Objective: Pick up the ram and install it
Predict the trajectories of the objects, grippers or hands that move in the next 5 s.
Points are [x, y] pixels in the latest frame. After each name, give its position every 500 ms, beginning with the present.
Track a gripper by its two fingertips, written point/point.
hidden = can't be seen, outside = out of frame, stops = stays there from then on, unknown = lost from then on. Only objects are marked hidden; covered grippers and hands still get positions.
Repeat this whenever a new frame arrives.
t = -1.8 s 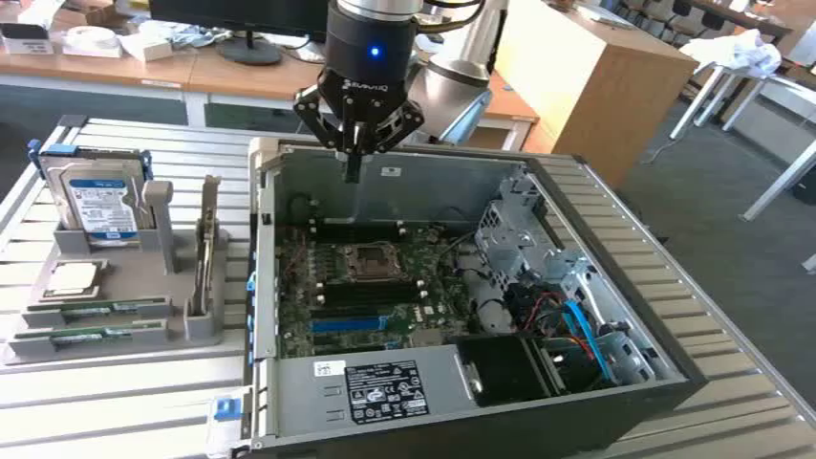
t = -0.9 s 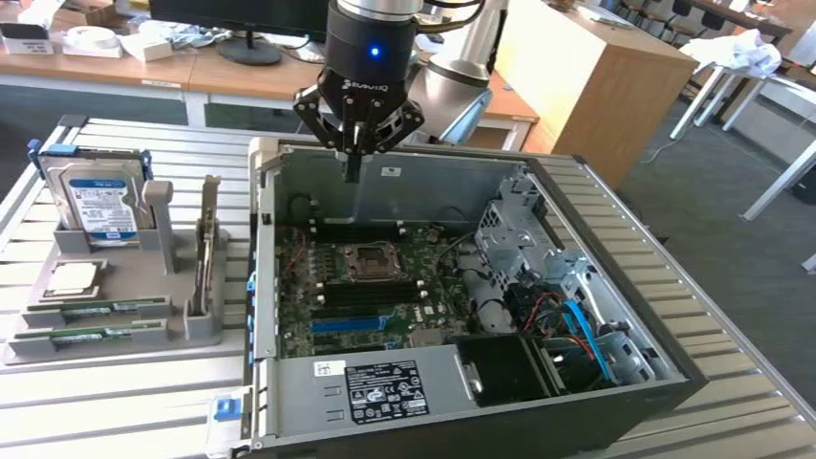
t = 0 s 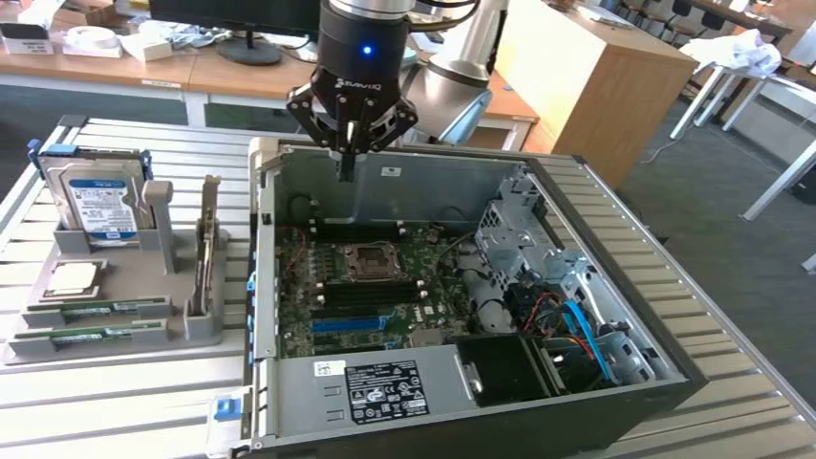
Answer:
gripper: [345, 177]/[345, 177] [340, 176]/[340, 176] [335, 176]/[335, 176] [327, 176]/[327, 176] [317, 175]/[316, 175] [303, 174]/[303, 174] [290, 174]/[290, 174] [275, 173]/[275, 173] [261, 172]/[260, 172] [248, 172]/[248, 172] [238, 172]/[238, 172]

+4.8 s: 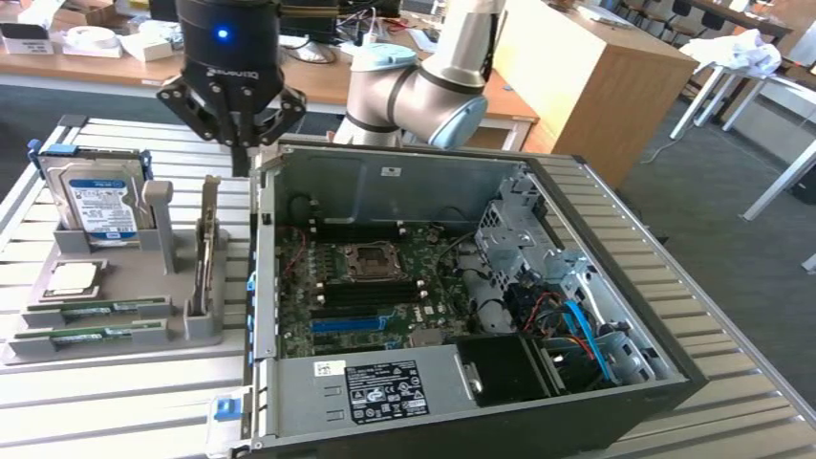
gripper: [242, 172]/[242, 172] [232, 172]/[232, 172] [220, 171]/[220, 171] [207, 171]/[207, 171] [195, 171]/[195, 171] [184, 171]/[184, 171] [176, 171]/[176, 171] stops

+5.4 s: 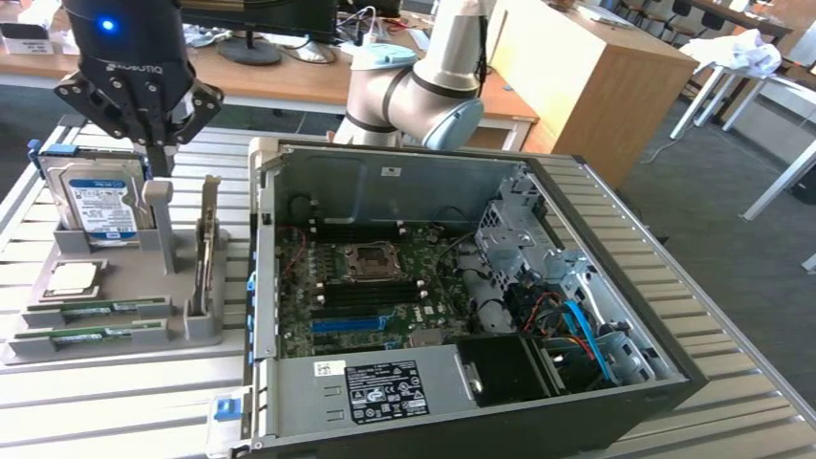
gripper: [166, 172]/[165, 172] [156, 172]/[156, 172] [148, 171]/[147, 171] [140, 171]/[139, 171] [132, 172]/[132, 172] [126, 172]/[125, 172] [119, 172]/[119, 172] [113, 172]/[113, 172] stops

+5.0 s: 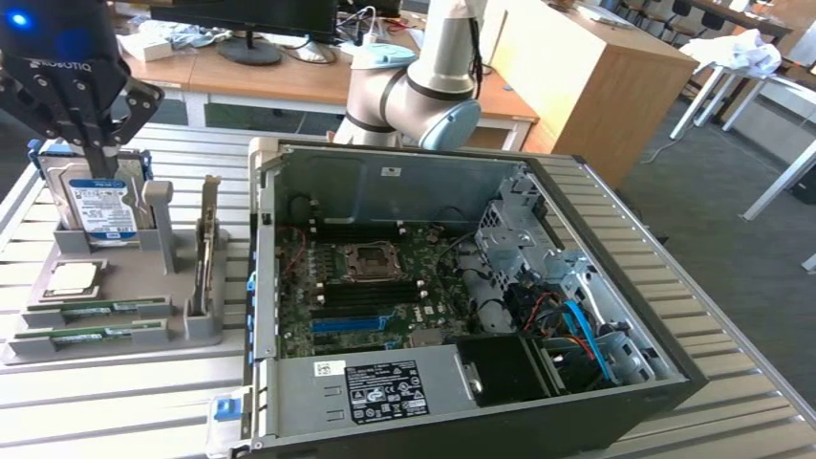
gripper: [107, 173]/[107, 173] [107, 174]/[106, 174] [106, 175]/[106, 175] [106, 175]/[106, 175] [106, 176]/[106, 176] [105, 179]/[104, 179] [103, 182]/[102, 182] [100, 186]/[99, 186] stops

